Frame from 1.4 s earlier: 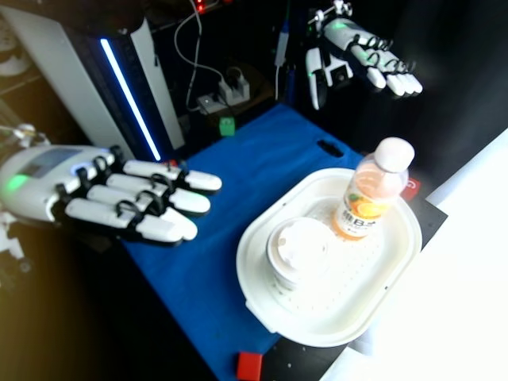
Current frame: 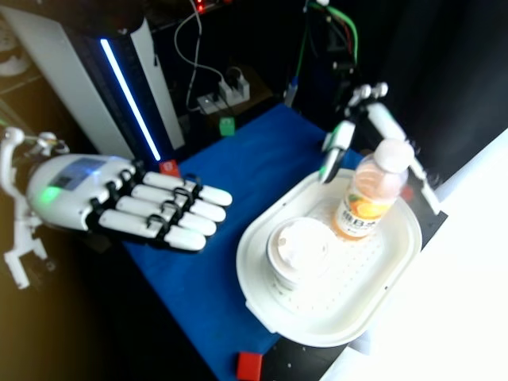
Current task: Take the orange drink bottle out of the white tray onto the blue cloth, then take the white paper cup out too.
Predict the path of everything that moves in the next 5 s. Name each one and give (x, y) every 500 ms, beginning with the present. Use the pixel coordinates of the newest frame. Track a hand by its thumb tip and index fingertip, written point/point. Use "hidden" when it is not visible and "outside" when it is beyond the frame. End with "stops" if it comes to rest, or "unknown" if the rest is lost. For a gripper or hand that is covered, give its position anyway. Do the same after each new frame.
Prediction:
orange drink bottle: (370, 193) (352, 159) (333, 126) (315, 92) (283, 118) (290, 117) (297, 116) (301, 116) stops
left robot hand: (168, 192)/(230, 198) (169, 194)/(230, 201) (169, 195)/(231, 203) (170, 197)/(231, 205) (171, 198)/(233, 206) (171, 198)/(233, 205) (171, 198)/(233, 204) (190, 200)/(253, 209) (236, 207)/(302, 220) (281, 213)/(351, 231) (297, 235)/(374, 271)
right robot hand: (324, 181)/(437, 212) (309, 158)/(401, 184) (295, 135)/(365, 156) (280, 112)/(329, 128) (258, 125)/(292, 151) (266, 119)/(313, 141) (274, 113)/(334, 131) (285, 107)/(353, 119) (301, 101)/(368, 105) (317, 95)/(383, 90) (321, 95)/(386, 89)

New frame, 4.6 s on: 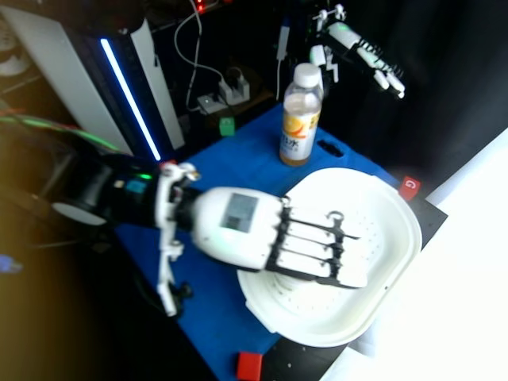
white paper cup with lid: (299, 253) hidden hidden (274, 241) (244, 191) (205, 186) (202, 192) stops
white oval tray: (329, 257) (327, 266) (319, 263) (311, 255) stops
left robot hand: (291, 214)/(361, 233) (295, 236)/(368, 272) (284, 237)/(341, 272) (273, 204)/(328, 231) (237, 149)/(296, 157) (199, 158)/(246, 167) (191, 162)/(236, 176) (163, 148)/(214, 143) (134, 133)/(192, 110) (93, 105)/(154, 65) (44, 67)/(104, 13)
right robot hand: (320, 94)/(386, 87) (321, 95)/(386, 89) (321, 94)/(387, 88) (321, 94)/(387, 90) (323, 93)/(393, 102) (328, 96)/(397, 99) (330, 93)/(396, 99) (328, 88)/(398, 93) (325, 82)/(400, 87) (323, 68)/(408, 62) (321, 48)/(421, 25)

